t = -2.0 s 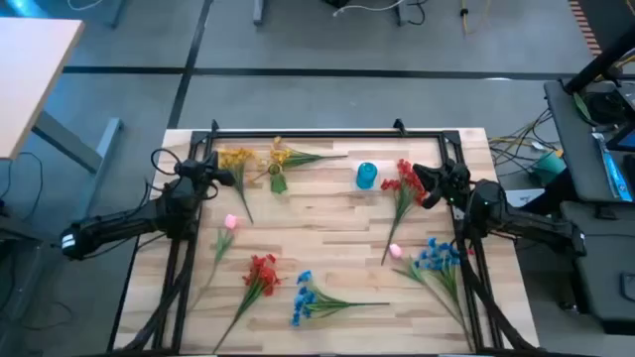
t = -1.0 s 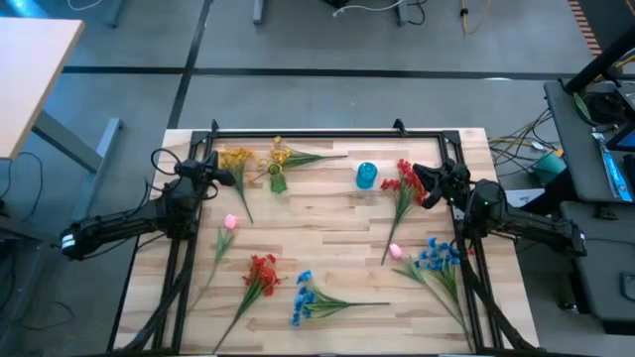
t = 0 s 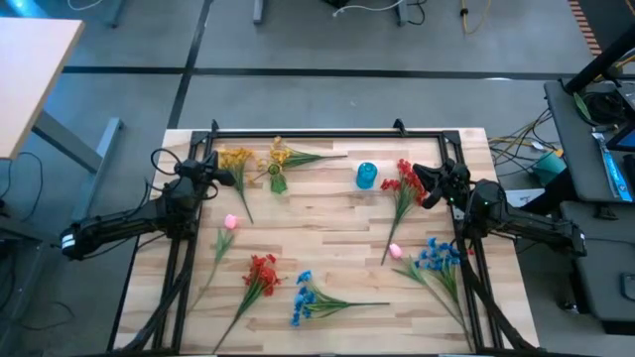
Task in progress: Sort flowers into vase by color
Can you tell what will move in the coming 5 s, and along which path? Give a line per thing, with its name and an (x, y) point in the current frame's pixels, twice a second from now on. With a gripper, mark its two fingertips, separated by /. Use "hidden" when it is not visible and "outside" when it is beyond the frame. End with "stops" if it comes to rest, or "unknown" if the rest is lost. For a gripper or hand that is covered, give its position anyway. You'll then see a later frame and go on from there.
red flower bunch: (403, 195) (403, 195) (403, 195) (403, 195) (403, 195) (403, 195) (403, 195) (403, 195) (402, 195) (397, 189) (402, 153)
robot's left gripper: (217, 151)/(217, 151) (249, 169)/(249, 169) (261, 178)/(261, 178) (266, 190)/(266, 190) (277, 190)/(277, 190) (280, 188)/(280, 188) (279, 186)/(279, 186) (279, 189)/(279, 189) stops
robot's right gripper: (410, 167)/(410, 167) (408, 171)/(408, 171) (404, 177)/(404, 177) (403, 181)/(403, 181) (394, 196)/(394, 196) (404, 210)/(404, 210) (400, 223)/(411, 221) (391, 217)/(405, 215) (398, 216)/(407, 215) (399, 211)/(400, 211) (399, 178)/(400, 178)

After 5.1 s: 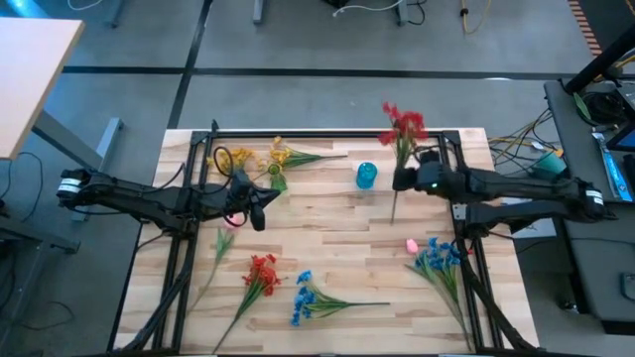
red flower bunch: (403, 146) (368, 138) (333, 131) (298, 123) (290, 128) (281, 132) (275, 138) (278, 148) (282, 155) stops
robot's left gripper: (280, 192)/(280, 192) (282, 183)/(282, 183) (266, 177)/(266, 177) (250, 179)/(250, 179) stops
robot's right gripper: (395, 169)/(396, 169) (365, 145)/(365, 144) (321, 137)/(322, 136) (289, 140)/(289, 139) (277, 145)/(278, 144) (275, 148)/(275, 147) (274, 150)/(275, 148) (271, 159)/(277, 149) (271, 168)/(281, 151) (279, 172)/(289, 154) (295, 182)/(305, 164)

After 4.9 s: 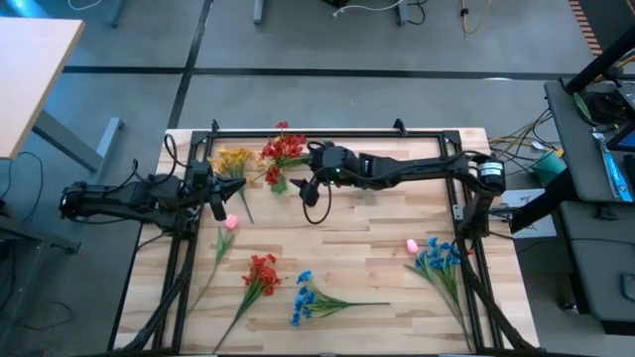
pink tulip: (432, 281) (432, 281) (432, 281) (432, 281) (432, 281) (432, 281) (432, 281) (432, 281) (432, 281) (428, 279) (412, 273)
robot's left gripper: (247, 181)/(247, 181) (246, 179)/(246, 179) (248, 181)/(248, 181) (260, 206)/(260, 206) (253, 237)/(253, 237) (251, 235)/(251, 235) (257, 240)/(257, 240) stops
robot's right gripper: (291, 179)/(301, 161) (312, 201)/(322, 183) (333, 244)/(335, 221) (365, 270)/(364, 247) (366, 273)/(363, 249) (400, 264)/(413, 245) (426, 286)/(444, 270) (423, 294)/(438, 281) (429, 291)/(441, 281) (427, 288)/(432, 284) (421, 286)/(421, 286)

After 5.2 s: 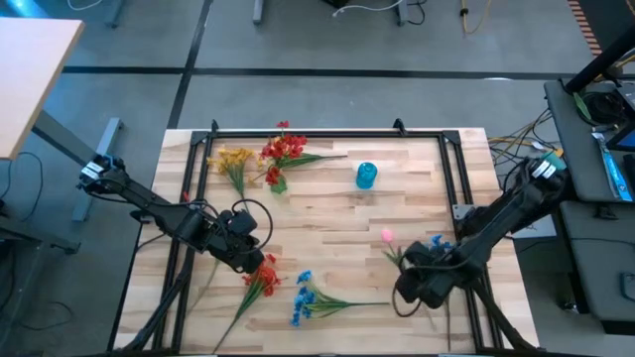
pink tulip: (405, 271) (389, 219) (375, 167) (375, 131) (391, 132) (389, 136) (384, 143) (383, 148) (385, 146) (389, 144) (390, 144)
robot's left gripper: (259, 242)/(259, 242) (259, 240)/(259, 240) (260, 238)/(260, 238) (260, 238)/(260, 238) (260, 238)/(260, 238) (260, 238)/(260, 238) (260, 238)/(260, 238) (259, 239)/(259, 239) (246, 251)/(246, 251) (244, 260)/(244, 260) (247, 276)/(247, 276)
robot's right gripper: (405, 277)/(405, 277) (391, 218)/(391, 217) (361, 172)/(361, 171) (371, 136)/(371, 135) (384, 136)/(385, 136) (380, 143)/(380, 143) (376, 146)/(377, 146) (375, 158)/(383, 150) (375, 183)/(386, 172) (371, 205)/(380, 194) (374, 237)/(379, 226)

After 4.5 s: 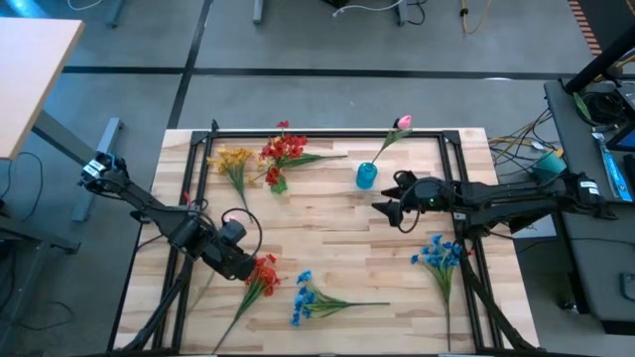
robot's left gripper: (243, 259)/(243, 259) (247, 275)/(247, 275) (252, 290)/(252, 290) (246, 312)/(246, 312) (239, 313)/(239, 313) (237, 311)/(237, 311) (240, 311)/(240, 311) (238, 312)/(238, 312) (235, 310)/(240, 317) (236, 310)/(247, 321) (238, 306)/(249, 317)
robot's right gripper: (371, 204)/(380, 193) (374, 234)/(379, 223) (369, 281)/(371, 262) (377, 313)/(377, 289) (351, 327)/(352, 303) (340, 321)/(343, 298) (340, 323)/(343, 300) (344, 324)/(345, 300) (352, 320)/(353, 293) stops

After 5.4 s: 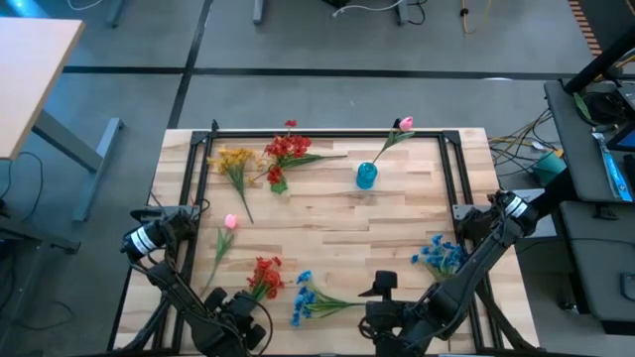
red flower bunch: (257, 292) (259, 292) (286, 310) (294, 318) (283, 288) (258, 247) (231, 200) (229, 145) (241, 120) (255, 122) (262, 123)
robot's left gripper: (243, 309)/(246, 312) (245, 309)/(245, 309) (268, 325)/(268, 325) (276, 319)/(276, 319) (265, 283)/(265, 283) (262, 254)/(262, 254) (250, 202)/(250, 202) (248, 144)/(248, 144) (258, 140)/(258, 140) (264, 141)/(264, 141) (270, 146)/(271, 147)
robot's right gripper: (359, 325)/(359, 298) (368, 332)/(368, 304) (368, 330)/(368, 302) (368, 330)/(367, 301) (368, 330)/(367, 301) (365, 322)/(364, 293) (356, 294)/(354, 266) (349, 240)/(347, 215) (351, 233)/(351, 208) stops

